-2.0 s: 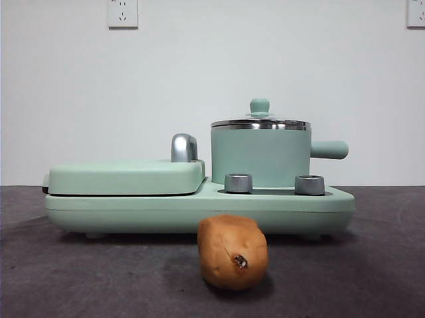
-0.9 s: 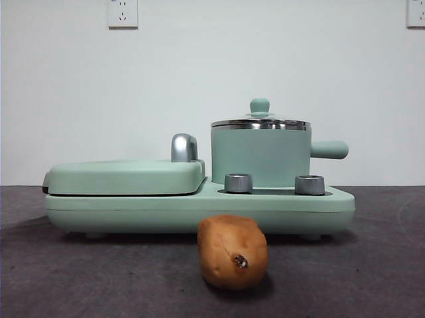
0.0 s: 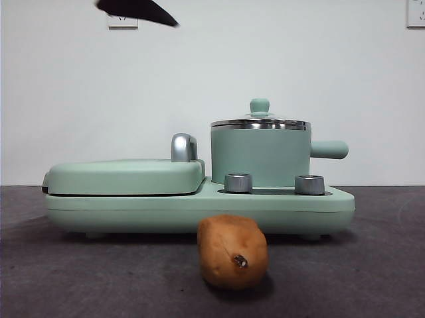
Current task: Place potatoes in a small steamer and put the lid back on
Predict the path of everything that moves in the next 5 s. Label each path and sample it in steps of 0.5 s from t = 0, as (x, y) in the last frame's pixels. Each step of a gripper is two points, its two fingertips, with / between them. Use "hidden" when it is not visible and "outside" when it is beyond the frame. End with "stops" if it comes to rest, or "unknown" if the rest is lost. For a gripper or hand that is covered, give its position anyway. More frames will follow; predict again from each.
glass lid with green knob: (260, 117) (260, 117) (260, 117) (260, 117) (262, 117) (262, 117) (260, 104) (233, 73) (183, 69) (150, 71) (135, 74)
left gripper: (178, 26)/(214, 0) (227, 74)/(265, 52) (238, 103)/(275, 92) (249, 110)/(286, 102) (254, 109)/(274, 107) (254, 109)/(274, 107) (251, 92)/(272, 89) (224, 58)/(245, 54) (178, 52)/(199, 51) (145, 55)/(166, 55) (129, 56)/(151, 58)
right gripper: outside outside outside outside outside outside outside outside (268, 54)/(342, 106) (189, 169)/(283, 185) (183, 243)/(270, 240)

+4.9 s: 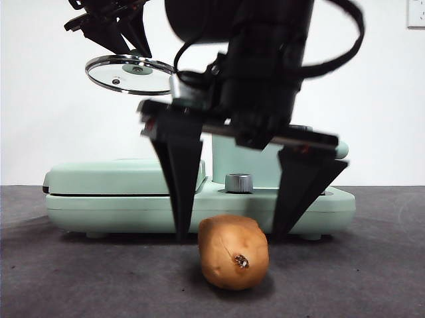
glass lid with green knob: (135, 74) (135, 74) (135, 74) (135, 74) (135, 74) (135, 74) (137, 75) (149, 74) (183, 68) (222, 53) (246, 60)
brown potato: (232, 252) (224, 254) (224, 156) (248, 90) (257, 128) hidden hidden hidden hidden hidden hidden
left gripper: (129, 56)/(151, 58) (129, 56)/(151, 58) (129, 56)/(151, 58) (129, 56)/(151, 58) (129, 56)/(151, 58) (129, 56)/(151, 59) (131, 57)/(153, 59) (144, 55)/(165, 57) (177, 48)/(198, 49) (215, 33)/(236, 32) (238, 43)/(259, 39)
right gripper: (181, 241)/(276, 240) (189, 251)/(248, 240) (198, 154)/(242, 145) (231, 87)/(263, 83) (243, 123)/(270, 121) (245, 134)/(275, 134) (247, 93)/(285, 104) (264, 8)/(306, 20) outside outside outside

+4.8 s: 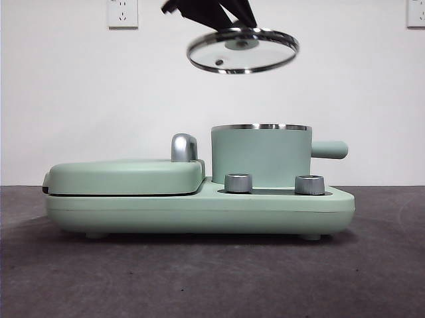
glass lid with green knob: (242, 49) (253, 78) (259, 96) (261, 103) (262, 115) stops
left gripper: (234, 30)/(256, 27) (243, 63)/(265, 60) (250, 84)/(271, 80) (252, 93)/(273, 89) (254, 108)/(274, 105) (254, 108)/(274, 106) (246, 106)/(272, 100) (206, 70)/(253, 55) outside outside outside

